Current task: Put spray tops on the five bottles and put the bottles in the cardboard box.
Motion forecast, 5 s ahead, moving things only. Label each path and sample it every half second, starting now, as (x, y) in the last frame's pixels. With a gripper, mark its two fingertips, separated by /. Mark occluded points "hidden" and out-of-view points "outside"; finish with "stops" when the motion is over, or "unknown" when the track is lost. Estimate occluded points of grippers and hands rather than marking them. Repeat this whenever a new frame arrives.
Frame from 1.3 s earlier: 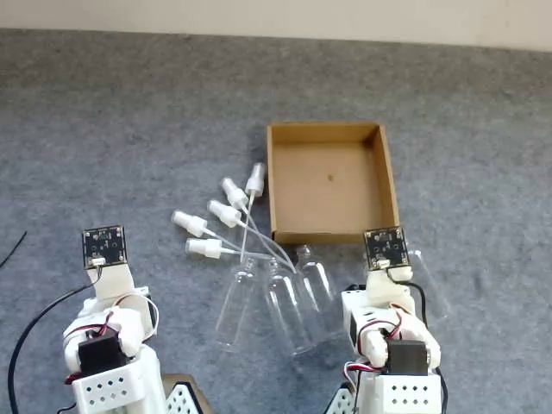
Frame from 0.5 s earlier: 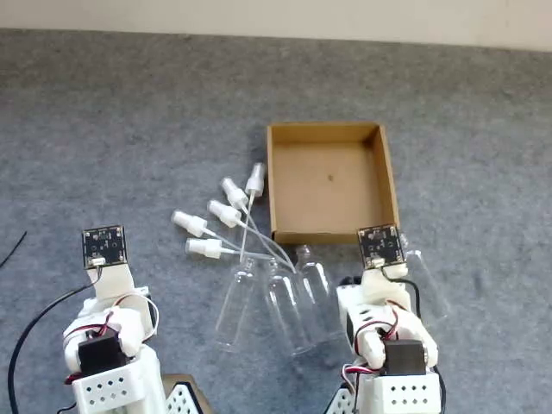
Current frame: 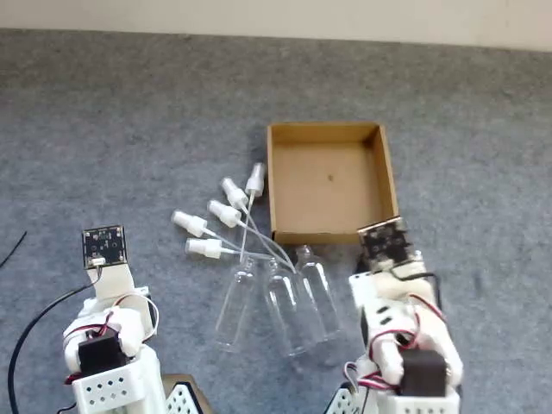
left gripper: (116, 285)/(126, 284) (116, 285)/(126, 284) (116, 285)/(126, 284) (113, 284)/(124, 283) (102, 281)/(113, 282) (82, 257)/(110, 273) (106, 238)/(144, 248) (134, 230)/(172, 232) (150, 231)/(183, 218) (162, 233)/(193, 214) (166, 240)/(205, 219)
right gripper: (362, 259)/(395, 263) (378, 262)/(411, 262) (394, 265)/(427, 260) (415, 266)/(448, 259) (454, 262)/(487, 257) (459, 258)/(492, 253) stops

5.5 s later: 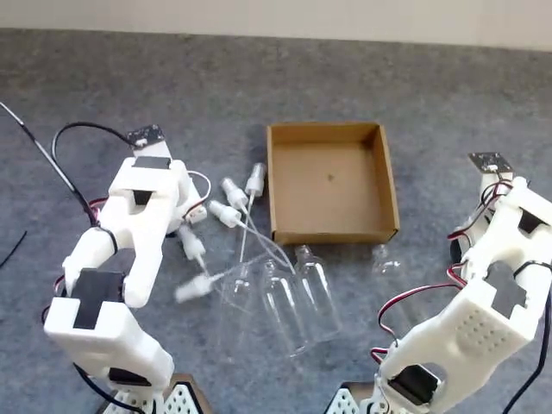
clear plastic bottle: (235, 316) (243, 324) stops
white spray top with tube: (202, 261) (179, 177) hidden (161, 240) (162, 241) (164, 241) (152, 230) (140, 222) (138, 221) (138, 221) (150, 206)
white spray top with tube: (214, 278) (219, 295) stops
left gripper: (175, 233)/(191, 224) (166, 143)/(184, 141) (121, 164)/(140, 174) (161, 211)/(187, 224) (164, 216)/(186, 229) (167, 221)/(186, 234) (158, 207)/(177, 219) (147, 198)/(164, 209) (145, 197)/(161, 207) (145, 197)/(161, 207) (164, 170)/(183, 181)
right gripper: (458, 257)/(492, 253) (458, 257)/(492, 253) (458, 257)/(492, 253) (458, 257)/(492, 253) (457, 257)/(492, 253) (456, 258)/(492, 253) (455, 256)/(491, 250) (456, 242)/(493, 235) (454, 243)/(490, 236) (452, 248)/(486, 241) (426, 192)/(463, 186)

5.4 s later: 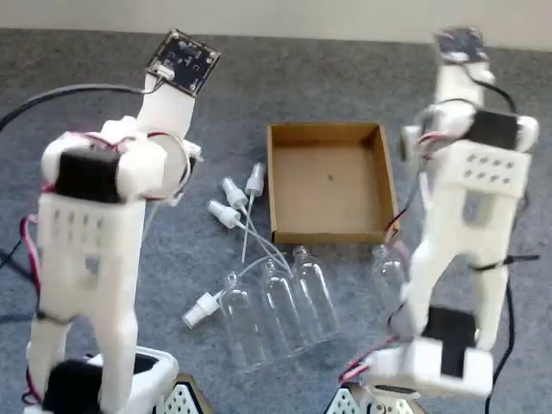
clear plastic bottle: hidden hidden (331, 216) (330, 218) (329, 220) (329, 221) (329, 220) (328, 220) (326, 222) (317, 204) (306, 180)
white spray top with tube: (160, 194) (230, 132) (281, 104) (304, 128) (322, 149) (317, 160) (310, 167) (312, 173) (315, 178) (305, 161) (292, 137)
left gripper: (179, 148)/(201, 160) (233, 78)/(264, 87) (275, 47)/(311, 55) (299, 74)/(333, 83) (315, 98)/(349, 109) (306, 114)/(342, 124) (307, 114)/(343, 128) (277, 93)/(304, 100) (295, 116)/(311, 119) (275, 154)/(288, 156) (241, 192)/(254, 196)
right gripper: (405, 147)/(444, 142) (341, 180)/(381, 171) (301, 201)/(343, 188) (298, 204)/(341, 187) (296, 207)/(339, 186) (295, 207)/(339, 186) (293, 206)/(338, 186) (292, 202)/(338, 186) (292, 204)/(337, 188) (282, 186)/(326, 172) (270, 163)/(314, 150)

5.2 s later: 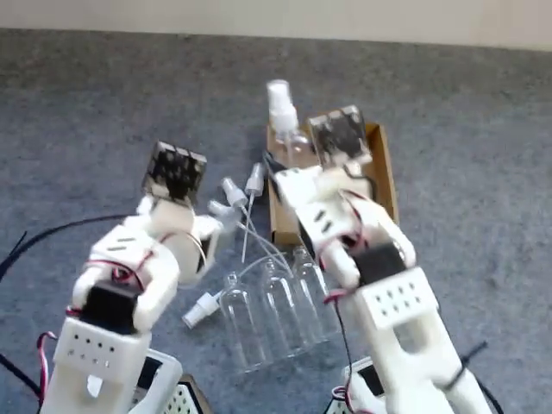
clear plastic bottle: (301, 171) (252, 172) (255, 183) (274, 175) (284, 157) (296, 134) (298, 132) (296, 130) (297, 129) (301, 132) (301, 135)
white spray top with tube: (286, 128) (235, 127) (243, 138) (264, 132) (276, 117) (291, 98) (298, 98) (297, 98) (297, 98) (308, 108) (306, 109)
left gripper: (228, 207)/(241, 211) (237, 215)/(250, 220) (244, 216)/(257, 221) (248, 213)/(260, 218) (241, 210)/(252, 214) (235, 211)/(245, 216) stops
right gripper: (266, 154)/(309, 141) (218, 156)/(264, 141) (222, 165)/(270, 149) (244, 162)/(290, 147) (255, 143)/(298, 132) (272, 118)/(308, 112) (278, 113)/(313, 111) (277, 114)/(311, 111) (277, 113)/(311, 111) (284, 126)/(318, 122) (285, 135)/(321, 128)

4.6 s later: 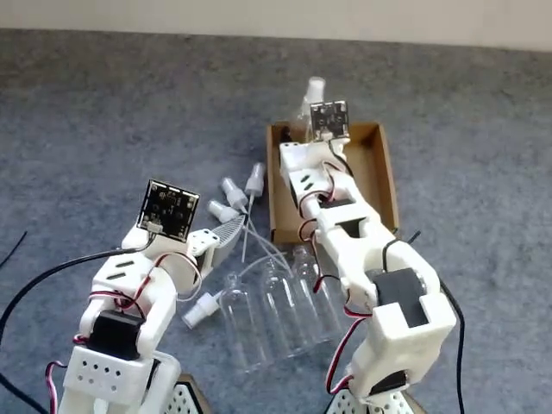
white spray top with tube: (219, 295) (219, 295) (219, 295) (219, 295) (219, 295) (219, 295) (219, 295) (219, 295) (219, 295) (217, 294) (211, 276)
left gripper: (235, 211)/(246, 216) (235, 211)/(246, 216) (235, 211)/(246, 216) (235, 211)/(246, 216) (235, 211)/(246, 216) (234, 210)/(244, 215) (211, 211)/(229, 217) (154, 238)/(192, 249) (167, 287)/(197, 310) (179, 300)/(201, 326) (157, 260)/(177, 280)
right gripper: (285, 129)/(319, 124) (285, 135)/(322, 128) (285, 134)/(323, 128) (291, 118)/(331, 114) (319, 117)/(360, 116) (375, 255)/(414, 243) (374, 292)/(413, 279) (385, 293)/(420, 282) (416, 284)/(453, 276) (441, 273)/(478, 268) (447, 268)/(482, 263)

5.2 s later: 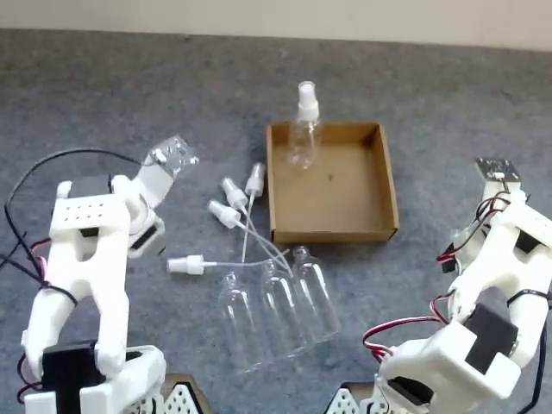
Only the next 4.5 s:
white spray top with tube: (209, 264) (209, 265) (207, 258) (197, 219) (194, 219) (188, 219) (165, 216) (161, 232) (165, 244) (165, 234)
left gripper: (138, 235)/(160, 254) (161, 247)/(170, 268) (176, 247)/(175, 269) (165, 208)/(165, 222) (163, 212)/(175, 207) (161, 212)/(182, 194) (157, 193)/(179, 192) (160, 205)/(182, 212) (164, 219)/(185, 226) (166, 209)/(186, 216)
right gripper: (447, 268)/(482, 263) (445, 269)/(481, 264) (444, 270)/(480, 264) (444, 270)/(480, 264) (441, 268)/(477, 262) (444, 265)/(480, 259) (469, 253)/(505, 249) (471, 241)/(507, 237) (458, 236)/(493, 231) (454, 206)/(489, 201)

